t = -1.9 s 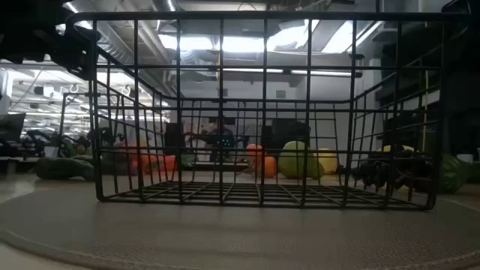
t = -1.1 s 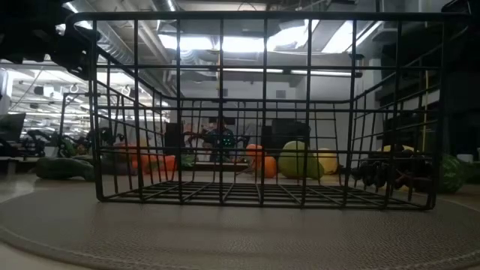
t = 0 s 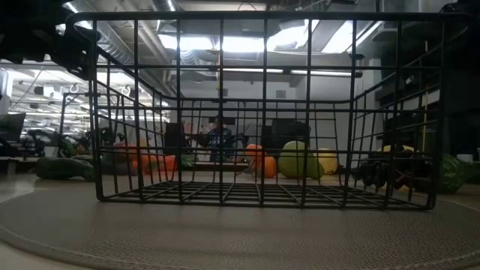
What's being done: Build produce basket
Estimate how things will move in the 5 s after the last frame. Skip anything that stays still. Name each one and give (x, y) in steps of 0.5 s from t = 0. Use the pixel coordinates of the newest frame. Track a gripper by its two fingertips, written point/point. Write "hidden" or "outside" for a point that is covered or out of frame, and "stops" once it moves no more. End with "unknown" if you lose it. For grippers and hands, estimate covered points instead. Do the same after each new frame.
yellow starfruit: (400, 160) (400, 160) (400, 160) (400, 160) (400, 160) (400, 160) (400, 160) (400, 160) (400, 160) (398, 160) (329, 106)
left gripper: (87, 79)/(96, 72) (87, 75)/(96, 68) (87, 71)/(97, 63) (87, 56)/(97, 46) (87, 41)/(97, 33) (87, 35)/(97, 27) stops
right gripper: (397, 86)/(409, 90) (398, 77)/(410, 81) (398, 68)/(411, 73) (397, 60)/(409, 65) (391, 67)/(407, 71) (385, 94)/(408, 96) (380, 130)/(413, 130) (384, 153)/(418, 152) (387, 160)/(419, 158) (389, 160)/(413, 158) (327, 100)/(340, 103)

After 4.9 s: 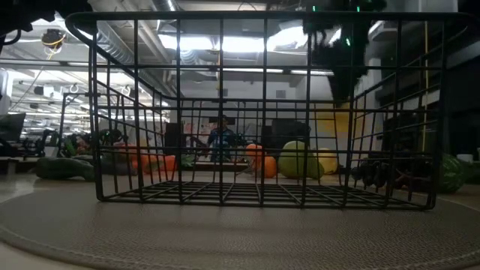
yellow starfruit: (335, 120) (307, 48) (286, 3) (271, 4) (262, 46) (266, 137) (261, 156) stops
left gripper: (87, 35)/(97, 27) (87, 34)/(97, 27) (86, 33)/(96, 25) (84, 28)/(94, 21) (82, 24)/(93, 18) (81, 23)/(92, 17) (81, 22)/(91, 16) (81, 22)/(91, 16) (81, 25)/(92, 19) stops
right gripper: (333, 114)/(345, 117) (302, 44)/(319, 48) (278, 1)/(299, 4) (264, 1)/(288, 6) (257, 7)/(285, 20) (263, 20)/(290, 38) outside outside (386, 109)/(419, 106) (385, 140)/(420, 141) (385, 165)/(415, 167)

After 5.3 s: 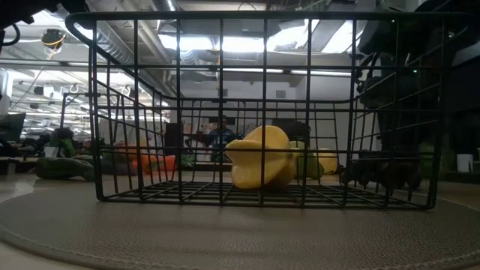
yellow starfruit: (261, 157) (261, 157) (261, 157) (261, 157) (261, 157) (261, 157) (261, 157) (251, 157) (199, 154) stops
dark grape bunch with leaf: (386, 170) (380, 165) (355, 122) (325, 72) (323, 39) (326, 15) (326, 13) (327, 62) (319, 164) stops
left gripper: (82, 27)/(92, 21) (82, 27)/(92, 21) (82, 27)/(92, 21) (82, 27)/(92, 21) (82, 27)/(92, 21) (82, 27)/(92, 21) (82, 27)/(92, 21) (82, 27)/(92, 21) (82, 27)/(92, 21) (82, 29)/(93, 22) (88, 19)/(98, 12)
right gripper: (386, 170)/(409, 171) (382, 163)/(402, 165) (358, 118)/(375, 121) (324, 66)/(339, 68) (317, 32)/(334, 34) (316, 7)/(336, 10) (314, 6)/(338, 9) (306, 3)/(349, 8) (306, 3)/(349, 8) (307, 9)/(344, 11) (312, 17)/(329, 25)

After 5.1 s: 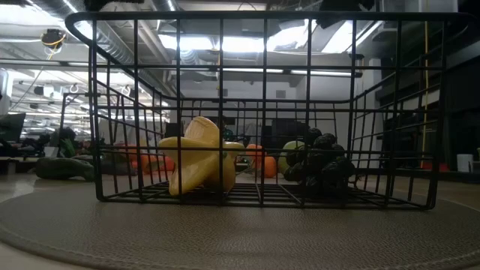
green cucumber: (68, 169) (68, 169) (68, 169) (68, 169) (68, 169) (62, 168) (56, 167) (63, 137) (111, 68) (165, 23) (208, 2)
left gripper: (89, 16)/(99, 9) (78, 60)/(87, 54) (67, 104)/(74, 100) (60, 135)/(69, 131) (61, 147)/(76, 143) (53, 163)/(74, 160) (47, 171)/(68, 168) (56, 144)/(73, 140) (102, 72)/(120, 68) (152, 23)/(177, 20) (191, 2)/(223, 0)
right gripper: (313, 18)/(325, 29) (321, 25)/(332, 35) (329, 32)/(338, 41) (334, 37)/(342, 45) (334, 37)/(342, 45) (334, 37)/(342, 45) (334, 37)/(342, 45) (335, 37)/(343, 45) (339, 38)/(346, 47) (342, 40)/(349, 48) (346, 41)/(352, 50)

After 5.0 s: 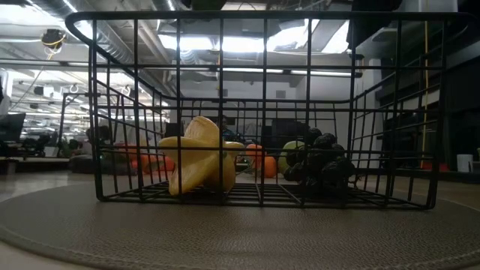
green cucumber: (208, 2) (249, 160) (248, 162) stops
purple eggplant: (103, 165) (103, 165) (103, 165) (103, 165) (103, 165) (102, 165) (100, 165) (87, 165) (70, 165) (67, 165) (63, 165)
left gripper: (191, 2)/(223, 0) (185, 12)/(237, 11) (161, 36)/(194, 35) (138, 60)/(152, 59) (121, 97)/(132, 94) (106, 136)/(117, 133) (97, 161)/(108, 157) (90, 163)/(101, 159) (82, 160)/(93, 158) (87, 152)/(97, 149) (67, 159)/(81, 155)

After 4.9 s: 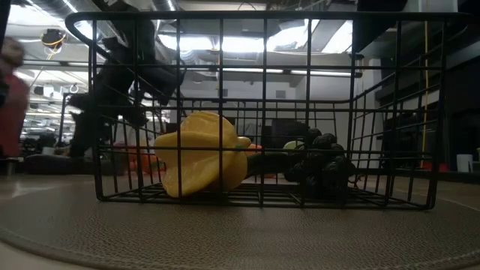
purple eggplant: (65, 165) (60, 164) (59, 164) (59, 164) (62, 160) (76, 143) (90, 125) (173, 69) (197, 11) (220, 52) (255, 170)
left gripper: (71, 158)/(84, 155) (61, 163)/(76, 158) (59, 169)/(74, 162) (66, 172)/(79, 166) (70, 169)/(83, 162) (91, 153)/(103, 145) (112, 138)/(124, 127) (180, 72)/(193, 64) (187, 9)/(212, 8) (203, 8)/(240, 10) (215, 8)/(247, 13)

